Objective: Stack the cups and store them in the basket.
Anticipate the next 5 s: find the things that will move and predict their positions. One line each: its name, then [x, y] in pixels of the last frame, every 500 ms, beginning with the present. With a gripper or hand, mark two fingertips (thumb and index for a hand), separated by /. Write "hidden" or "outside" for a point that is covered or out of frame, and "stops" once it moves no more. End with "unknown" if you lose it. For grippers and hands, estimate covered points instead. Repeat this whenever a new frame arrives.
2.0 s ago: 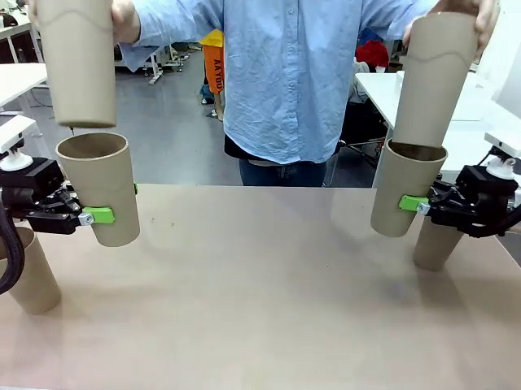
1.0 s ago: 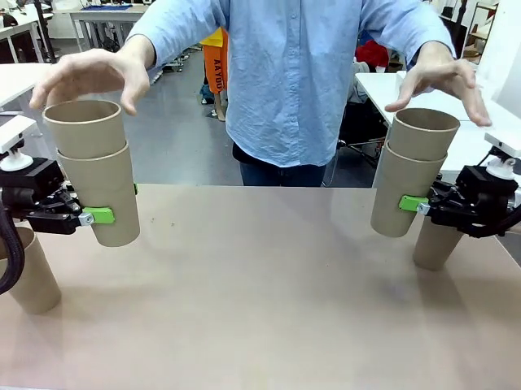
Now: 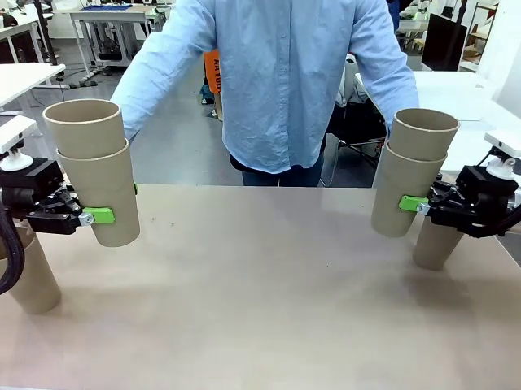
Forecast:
tan plastic cup: [26, 271] [48, 257] [78, 178] [69, 53] [70, 37] [79, 100] [83, 127] stops
tan plastic cup: [443, 227] [440, 223] [457, 141] [447, 70] [442, 65] [432, 110] [426, 130] stops
hand on the left: [69, 218]/[20, 227] [69, 218]/[24, 223] [94, 144]/[46, 152] [98, 42]/[41, 43] [104, 11]/[35, 2] [110, 54]/[63, 47] [133, 83]/[97, 78] [190, 129]/[169, 127] [247, 175]/[240, 176] [240, 171]/[233, 174] [233, 171]/[226, 175]
hand on the right: [423, 185]/[461, 190] [423, 180]/[458, 184] [436, 106]/[472, 97] [420, 34]/[481, 29] [416, 19]/[470, 9] [412, 57]/[453, 54] [398, 89]/[440, 88] [364, 130]/[388, 130] [331, 170]/[335, 172] [330, 167]/[334, 169] [333, 165]/[336, 168]

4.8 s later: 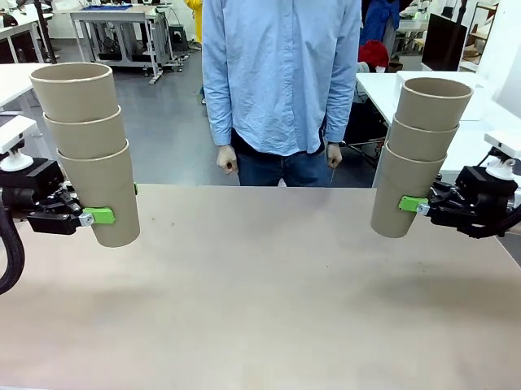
white plastic basket: [441, 96] [441, 96] [441, 96] [441, 96] [441, 96] [441, 96] [441, 96] [441, 96] [441, 96] [441, 82] [440, 69]
hand on the left: [235, 169]/[229, 173] [230, 175]/[222, 179] [226, 168]/[220, 172] [234, 167]/[227, 172] [237, 171]/[230, 176] [287, 163]/[280, 168] [336, 155]/[330, 159] [385, 127]/[379, 132] [491, 68]/[488, 76] [485, 62]/[482, 70] [479, 55]/[476, 64]
hand on the right: [330, 165]/[334, 167] [337, 165]/[340, 168] [333, 165]/[337, 167] [323, 166]/[328, 168] [328, 150]/[332, 153] outside outside outside [398, 78]/[398, 86] [406, 64]/[404, 70] [414, 49]/[409, 55]

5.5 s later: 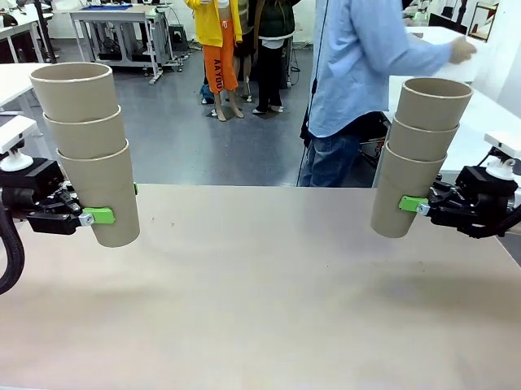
white plastic basket: [440, 55] [421, 56] [416, 58] [396, 79] [353, 97] [313, 119] [284, 154] [263, 223] [260, 230] [265, 226] [266, 227]
hand on the left: [474, 49]/[471, 58] [443, 47]/[436, 56] [429, 48]/[420, 57] [380, 58]/[388, 66] [303, 73]/[307, 82] [236, 90]/[238, 101] [208, 116]/[209, 132] [173, 176]/[175, 191] [166, 187]/[171, 200] [168, 180]/[173, 195] [169, 179]/[174, 194]
hand on the right: [422, 35]/[415, 39] [405, 28]/[403, 37] [411, 28]/[409, 37] [420, 44]/[419, 58] [397, 61]/[393, 76] [375, 83]/[369, 99] [360, 123]/[355, 136] [351, 173]/[353, 196] [348, 179]/[352, 200] [354, 175]/[356, 196] [356, 176]/[358, 198]

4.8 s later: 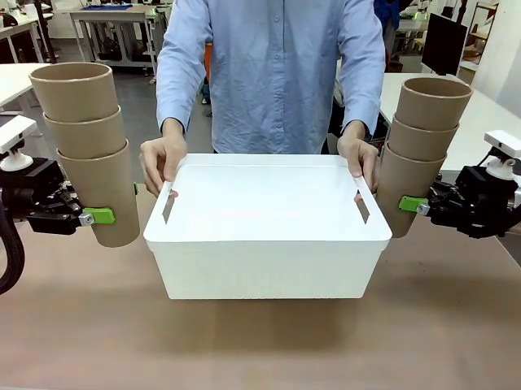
tan plastic cup: [405, 188] [405, 188] [405, 188] [405, 188] [404, 182] [394, 178] [352, 196] [312, 216] [291, 230] [284, 237] [288, 245]
tan plastic cup: [415, 160] [415, 160] [415, 160] [415, 160] [413, 154] [398, 150] [344, 172] [293, 197] [270, 214] [261, 224] [265, 233]
tan plastic cup: [426, 130] [426, 130] [426, 130] [426, 130] [422, 123] [404, 119] [336, 146] [275, 176] [249, 198] [238, 211] [241, 221]
white plastic basket: [266, 227] [265, 228] [262, 230] [266, 225] [267, 221] [267, 217] [264, 214] [262, 212] [261, 215] stops
hand on the left: [169, 179]/[174, 194] [168, 179]/[173, 195] [168, 180]/[173, 195] [184, 153]/[184, 171] [196, 138]/[193, 155] [203, 132]/[199, 147] [202, 130]/[198, 143] [200, 129]/[197, 142] [198, 133]/[195, 146] [197, 134]/[195, 147] [193, 136]/[191, 148]
hand on the right: [357, 175]/[358, 197] [355, 178]/[357, 200] [354, 183]/[355, 206] [355, 198]/[351, 219] [356, 206]/[349, 224] [356, 206]/[348, 222] [352, 202]/[344, 221] [347, 200]/[342, 222] [347, 204]/[344, 228] [348, 205]/[345, 229] [344, 207]/[342, 232]
robot's right gripper: [385, 180]/[399, 200] [385, 180]/[399, 200] [385, 180]/[399, 200] [385, 180]/[399, 200] [385, 181]/[399, 200] [379, 165]/[390, 184] [341, 177]/[342, 197] [307, 210]/[302, 233] [283, 226]/[276, 249] [276, 235]/[270, 259] [280, 250]/[274, 274]

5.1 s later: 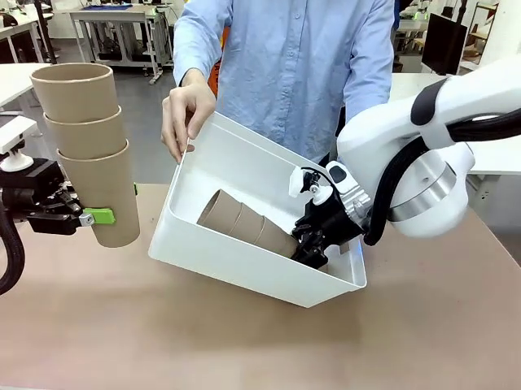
tan plastic cup: [99, 190] [99, 190] [99, 190] [99, 190] [99, 190] [99, 190] [99, 190] [99, 190] [101, 189] [107, 133] [190, 117]
tan plastic cup: [92, 159] [92, 159] [92, 159] [92, 159] [92, 159] [92, 159] [92, 159] [92, 159] [93, 158] [104, 93] [211, 82]
tan plastic cup: [83, 127] [83, 127] [83, 127] [83, 127] [83, 127] [83, 127] [83, 127] [83, 127] [84, 126] [101, 51] [232, 46]
tan plastic cup: [289, 247] [298, 249] [310, 252] [319, 249] [321, 243] [322, 237] [324, 229] [318, 226] [289, 244] [287, 245] [286, 248]
tan plastic cup: [265, 235] [274, 238] [285, 243] [293, 242] [294, 237] [296, 233] [297, 228] [291, 230] [263, 248] [260, 250] [258, 253]
tan plastic cup: [242, 223] [250, 227] [259, 234] [266, 236] [267, 232] [268, 229] [269, 227] [265, 234] [236, 253] [233, 254] [230, 257]
white plastic basket: [256, 215] [260, 215] [267, 214] [273, 211] [276, 209] [280, 206] [282, 204] [287, 201] [282, 208] [280, 210] [278, 212]
hand on the left: [192, 136]/[190, 149] [188, 138]/[188, 150] [185, 143]/[187, 156] [181, 148]/[185, 161] [180, 150]/[185, 163] [179, 151]/[186, 164] [177, 158]/[185, 171] [178, 181]/[190, 192] [176, 193]/[187, 202] [172, 193]/[184, 202] [169, 193]/[182, 202]
hand on the right: [343, 207]/[341, 233] [350, 202]/[347, 225] [363, 193]/[358, 213] [373, 179]/[367, 197] [374, 170]/[369, 188] [376, 161]/[372, 179] [375, 146]/[374, 166] [370, 121]/[373, 142] [363, 130]/[366, 151] [362, 132]/[366, 152] [364, 134]/[367, 154]
robot's left gripper: [114, 217]/[136, 190] [114, 217]/[136, 190] [114, 217]/[136, 190] [114, 217]/[136, 190] [114, 217]/[136, 190] [114, 217]/[136, 190] [114, 217]/[136, 190] [114, 217]/[136, 190] [115, 216]/[136, 189] [125, 156]/[137, 133] [204, 146]/[204, 124]
robot's right gripper: [281, 250]/[275, 275] [282, 241]/[279, 269] [295, 190]/[296, 216] [380, 146]/[388, 165] [448, 148]/[473, 168] stops

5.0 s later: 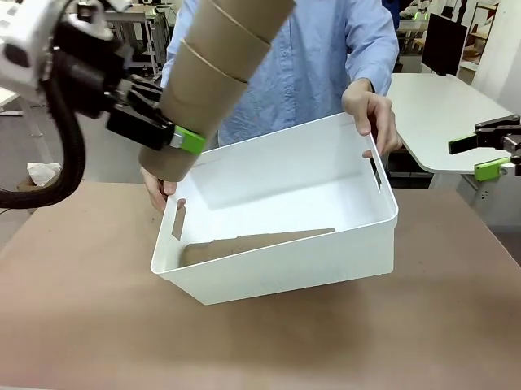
tan plastic cup: [190, 117] [225, 155] [232, 176] [239, 196] [245, 206] [243, 213] [233, 218] [233, 213] [233, 200] [231, 194] [232, 191]
tan plastic cup: [211, 82] [253, 136] [259, 161] [265, 185] [271, 196] [269, 205] [258, 212] [259, 210] [260, 200] [258, 194] [259, 191]
tan plastic cup: [232, 46] [281, 115] [287, 146] [292, 173] [296, 187] [294, 197] [284, 207] [286, 208] [287, 199] [285, 194] [286, 191]
tan plastic cup: [286, 248] [287, 251] [285, 253] [282, 254] [278, 252] [279, 249] [281, 245] [283, 240] [284, 228] [283, 221] [283, 218]
tan plastic cup: [258, 253] [259, 255] [257, 257] [254, 258] [251, 257] [252, 254] [253, 249] [255, 242] [256, 227] [254, 220] [255, 217]
tan plastic cup: [230, 257] [230, 259] [229, 261] [227, 262] [223, 261] [225, 258] [225, 253] [227, 243] [227, 227] [226, 219] [226, 217]
white plastic basket: [278, 212] [280, 214] [278, 216] [275, 217] [271, 214] [272, 212] [275, 210] [282, 209] [285, 201] [283, 196] [283, 194]
hand on the left: [169, 193]/[182, 202] [169, 195]/[182, 204] [168, 196]/[181, 206] [167, 197]/[179, 208] [166, 195]/[177, 206] [167, 191]/[179, 201] [169, 186]/[180, 197] [175, 171]/[185, 183] [178, 150]/[185, 165] [177, 142]/[184, 157] [179, 141]/[185, 156]
hand on the right: [364, 134]/[367, 154] [368, 136]/[370, 157] [366, 139]/[368, 160] [363, 141]/[366, 162] [359, 140]/[361, 161] [360, 139]/[362, 160] [362, 137]/[364, 157] [373, 144]/[372, 165] [381, 144]/[378, 166] [380, 141]/[377, 163] [380, 138]/[376, 161]
robot's left gripper: [204, 146]/[204, 124] [232, 179]/[230, 156] [237, 205]/[236, 180] [246, 224]/[244, 199] [253, 233]/[250, 209] [253, 234]/[251, 205] [242, 210]/[239, 184] [175, 154]/[181, 134] [59, 118]/[79, 96] [41, 143]/[67, 117] [42, 147]/[68, 120]

